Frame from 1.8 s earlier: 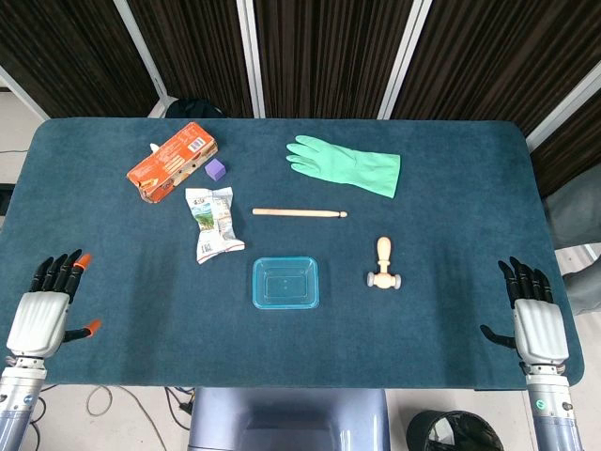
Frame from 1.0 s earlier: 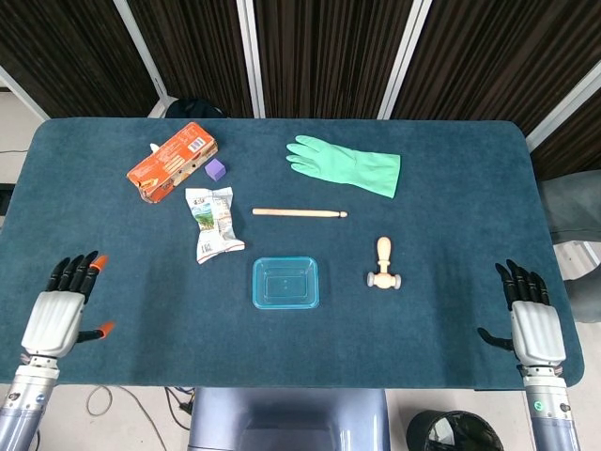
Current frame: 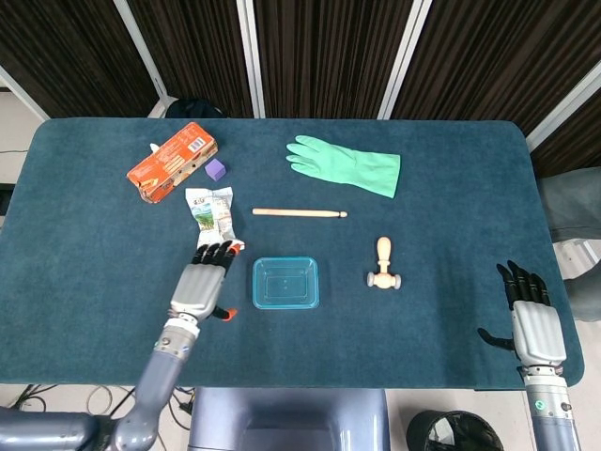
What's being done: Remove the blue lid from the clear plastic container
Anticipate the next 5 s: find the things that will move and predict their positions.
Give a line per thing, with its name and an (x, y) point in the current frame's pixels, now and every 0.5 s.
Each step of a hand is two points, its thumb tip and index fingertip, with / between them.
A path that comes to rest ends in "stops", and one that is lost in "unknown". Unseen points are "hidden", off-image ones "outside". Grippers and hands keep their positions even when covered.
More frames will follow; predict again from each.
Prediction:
blue plastic lid: (285, 283) (288, 281) (289, 281) (291, 279) (294, 275) (299, 274) (303, 280) (303, 283) (303, 285) (305, 288) (307, 289)
clear plastic container: (285, 284) (288, 282) (289, 282) (291, 280) (294, 276) (299, 275) (303, 281) (303, 284) (303, 286) (305, 289) (307, 290)
left robot hand: (235, 311)/(239, 245) (256, 309)/(260, 245) (271, 311)/(274, 248) (283, 309)/(284, 247) (287, 304)/(291, 245) (285, 299)/(304, 243) (284, 301)/(311, 249) (283, 303)/(312, 252) (284, 306)/(311, 256) (286, 309)/(313, 260) (289, 310)/(316, 260)
right robot hand: (479, 329)/(498, 265) (478, 329)/(498, 264) (477, 329)/(496, 265) (477, 330)/(496, 266) (477, 330)/(495, 266) (471, 328)/(489, 262) (433, 325)/(443, 258) (391, 327)/(396, 261) (362, 332)/(366, 267) (347, 335)/(351, 270) (336, 328)/(342, 264)

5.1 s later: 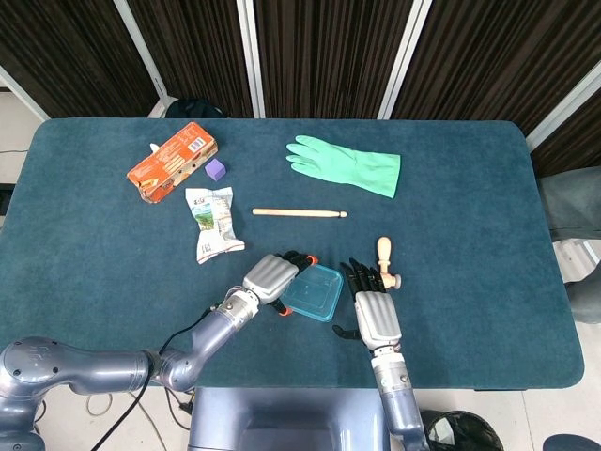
right robot hand: (334, 327)/(341, 263) (332, 324)/(342, 261) (330, 324)/(341, 261) (327, 322)/(339, 259) (326, 320)/(337, 256) (327, 316)/(339, 251) (326, 314)/(340, 248) (326, 315)/(340, 249) (324, 313)/(338, 247) (320, 308)/(340, 240) (320, 309)/(341, 243)

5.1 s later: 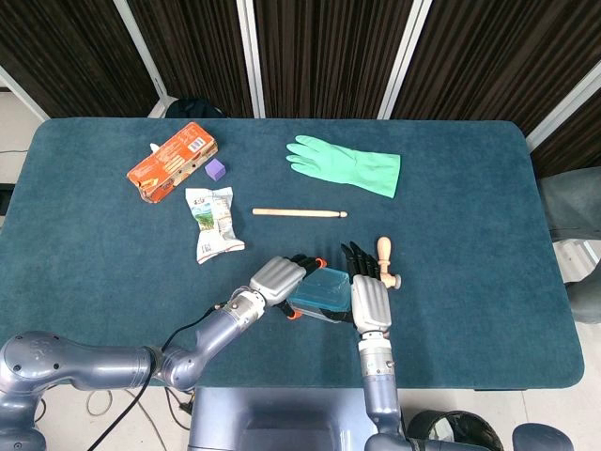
blue plastic lid: (319, 288) (318, 288) (318, 286) (320, 281) (322, 278) (321, 276) (322, 275) (322, 279) (322, 273) (342, 253) (399, 242)
clear plastic container: (317, 294) (316, 293) (315, 292) (314, 289) (314, 287) (313, 286) (317, 283) (309, 285) (305, 288) (303, 292) (302, 293)
left robot hand: (300, 314)/(325, 263) (299, 313)/(324, 262) (298, 312)/(322, 261) (296, 306)/(321, 254) (291, 300)/(315, 242) (289, 297)/(312, 236) (297, 292)/(317, 229) (294, 293)/(315, 230) (286, 285)/(308, 220) (276, 275)/(293, 205) (249, 266)/(260, 194)
right robot hand: (320, 309)/(342, 244) (321, 310)/(326, 271) (327, 307)/(327, 287) (330, 303)/(332, 286) (332, 300)/(333, 284) (331, 298)/(332, 283) (331, 299)/(333, 284) (332, 297)/(333, 285) (332, 283)/(333, 276) (352, 267)/(354, 256) (406, 255)/(408, 245)

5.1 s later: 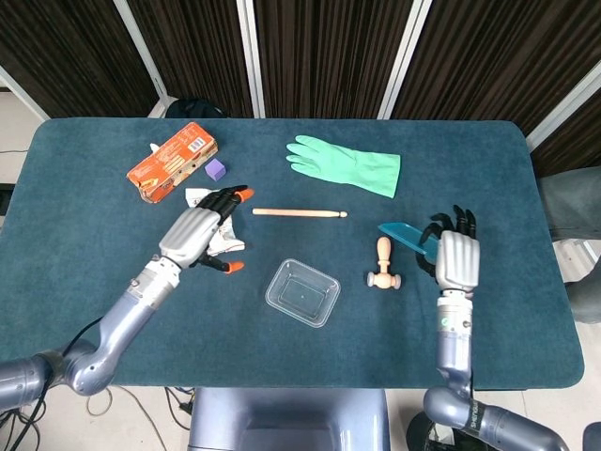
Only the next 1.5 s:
blue plastic lid: (412, 241) (440, 267) (453, 294) (450, 309)
left robot hand: (243, 265)/(253, 192) (219, 277)/(225, 204) (188, 297)/(189, 224) (161, 318)/(159, 245)
right robot hand: (418, 253)/(421, 243) (439, 275)/(448, 250) (452, 300)/(470, 244) (463, 318)/(482, 254)

